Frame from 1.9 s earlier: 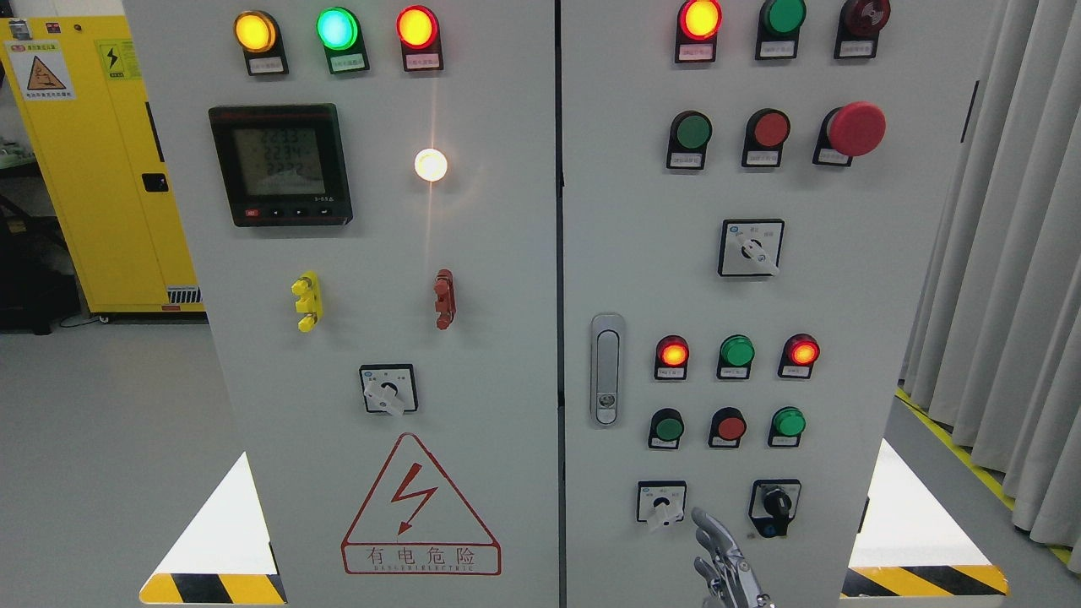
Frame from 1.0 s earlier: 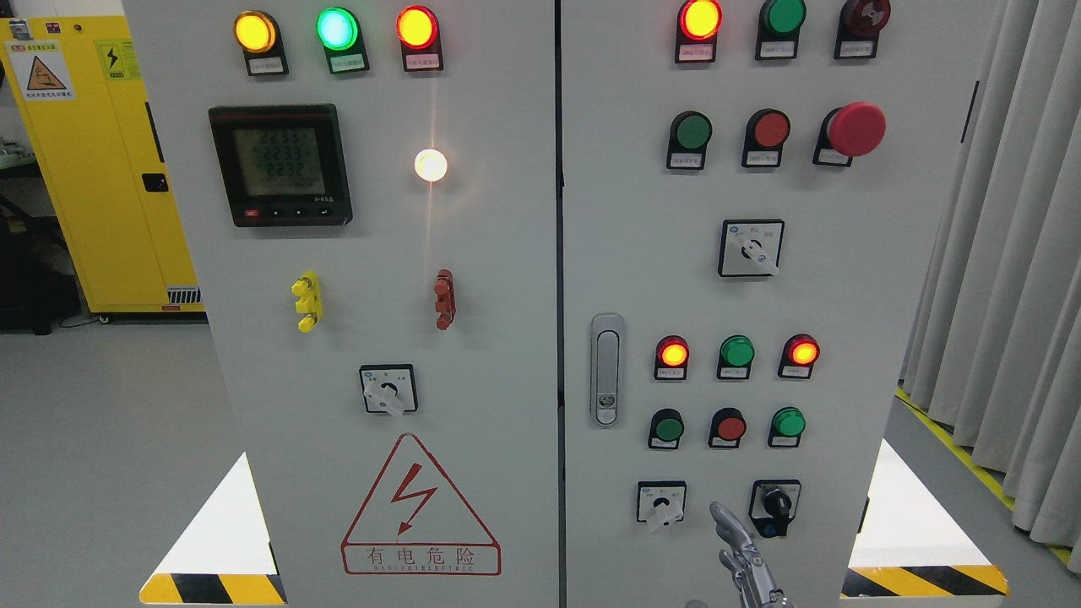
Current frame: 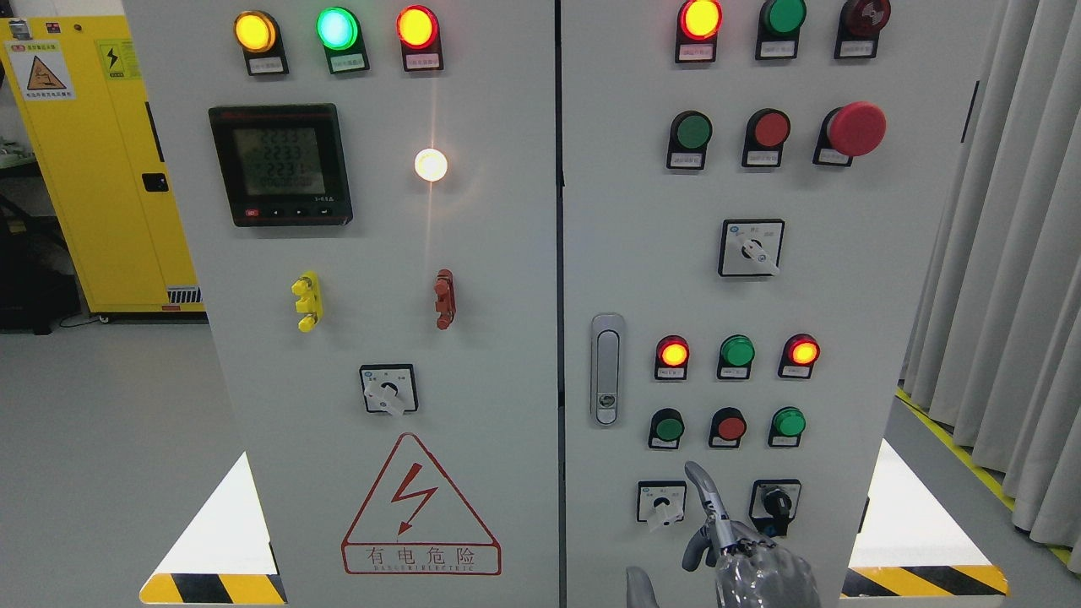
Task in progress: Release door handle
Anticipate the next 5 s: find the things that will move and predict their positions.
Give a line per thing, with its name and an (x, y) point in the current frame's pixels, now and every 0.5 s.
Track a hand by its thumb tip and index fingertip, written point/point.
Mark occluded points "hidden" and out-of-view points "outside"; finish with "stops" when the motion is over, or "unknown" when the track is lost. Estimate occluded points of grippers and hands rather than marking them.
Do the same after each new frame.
gray five-fingered robot hand: (633, 571)/(689, 464) (623, 547)/(669, 443) (612, 525)/(649, 424) (601, 518)/(634, 418) (589, 510)/(620, 412) (583, 503)/(608, 402) (581, 496)/(605, 399) stops

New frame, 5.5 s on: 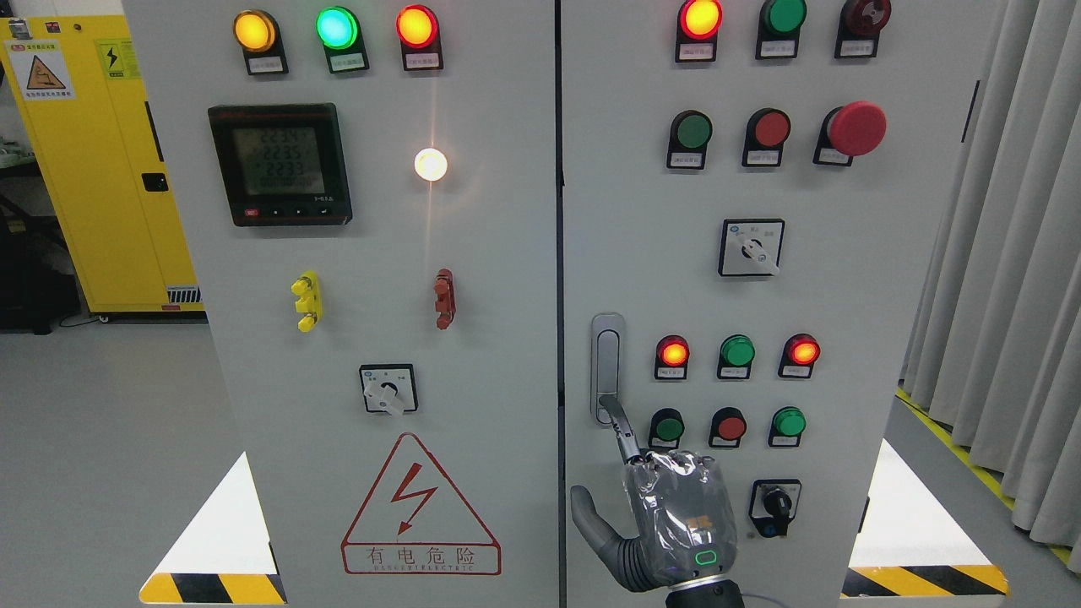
robot's right hand: (613, 527) (613, 528) (616, 530) (616, 532) (614, 533) (613, 536) (613, 537) (613, 540) (613, 544) stops

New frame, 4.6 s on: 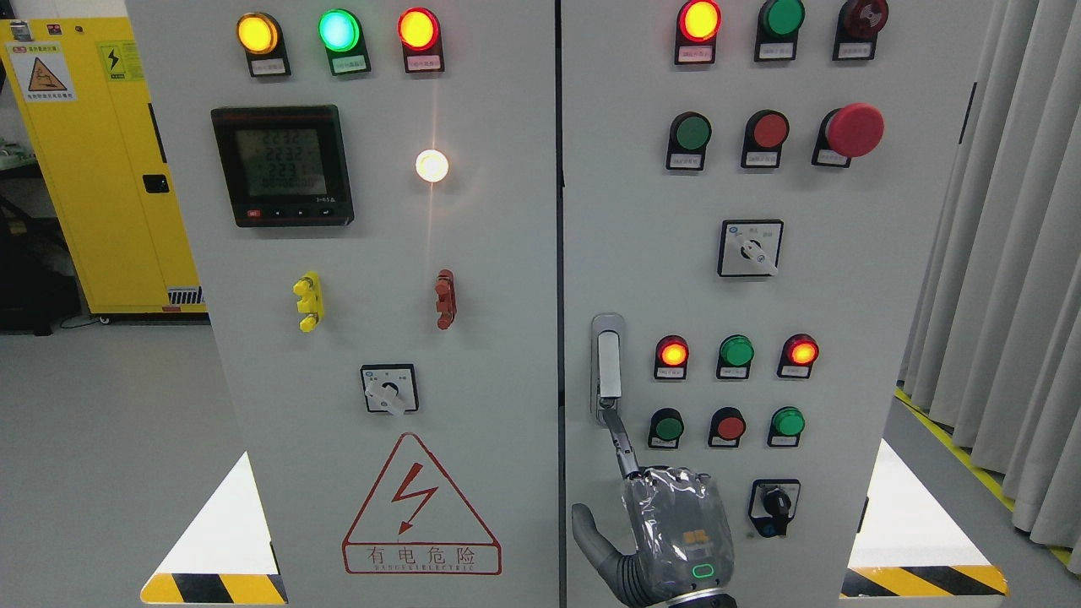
gray five-fingered robot hand: (579, 508)/(606, 409) (579, 509)/(607, 411) (579, 505)/(608, 407) (582, 497)/(609, 407) (593, 492)/(617, 438) (600, 484)/(626, 475) (594, 465)/(633, 465) (588, 446)/(639, 456) (587, 426)/(645, 444) (589, 409)/(645, 429) (587, 399)/(641, 423)

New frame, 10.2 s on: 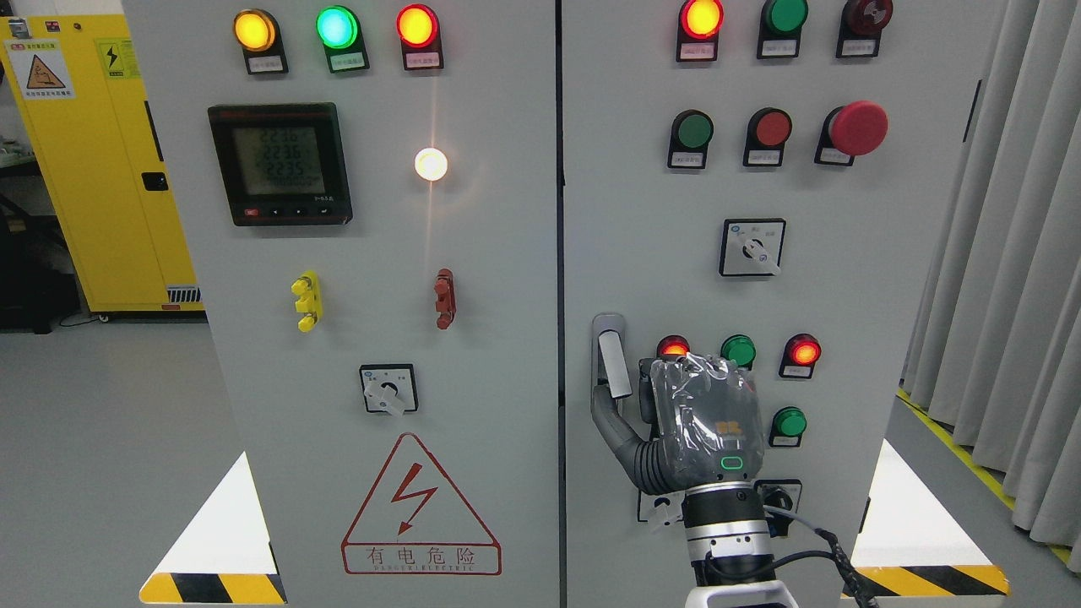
silver door handle: (615, 365) (616, 363) (618, 363) (620, 363) (622, 362) (624, 361) (625, 360) (626, 358) (629, 356) stops
gray five-fingered robot hand: (601, 387)/(647, 417) (603, 387)/(649, 417) (606, 385)/(651, 418) (609, 384)/(653, 419) (614, 382)/(657, 418) (618, 381)/(660, 416) (620, 380)/(662, 414) (624, 377)/(666, 412) (628, 374)/(669, 408) (632, 370)/(671, 405) (635, 366)/(673, 401)

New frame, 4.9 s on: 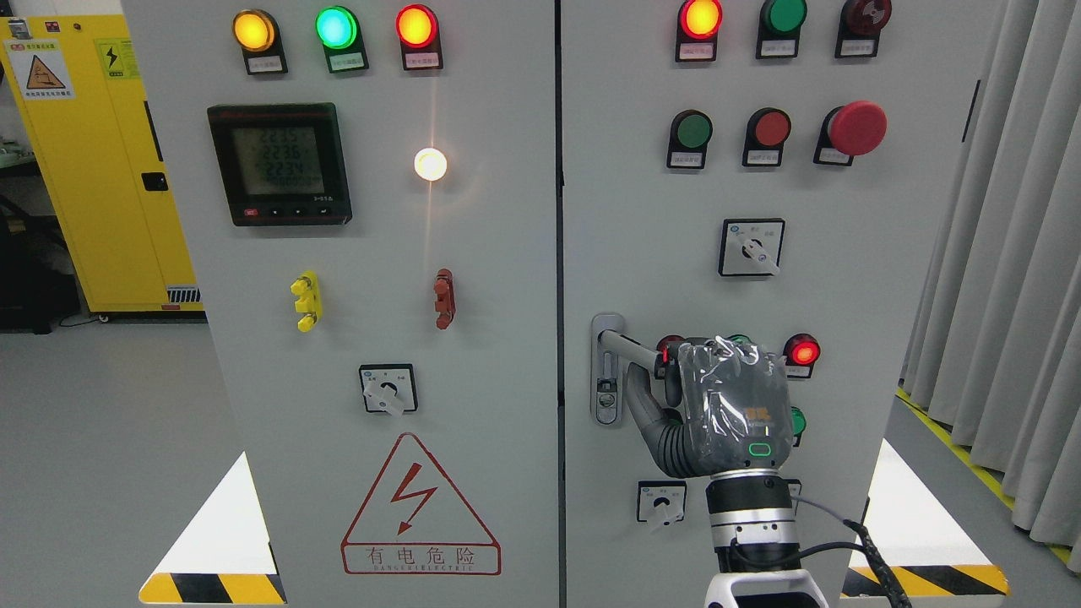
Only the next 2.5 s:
gray five-fingered robot hand: (635, 367)/(672, 402) (637, 362)/(674, 398) (638, 367)/(676, 402) (650, 390)/(686, 417) (672, 433)/(701, 428) (686, 461)/(708, 421)

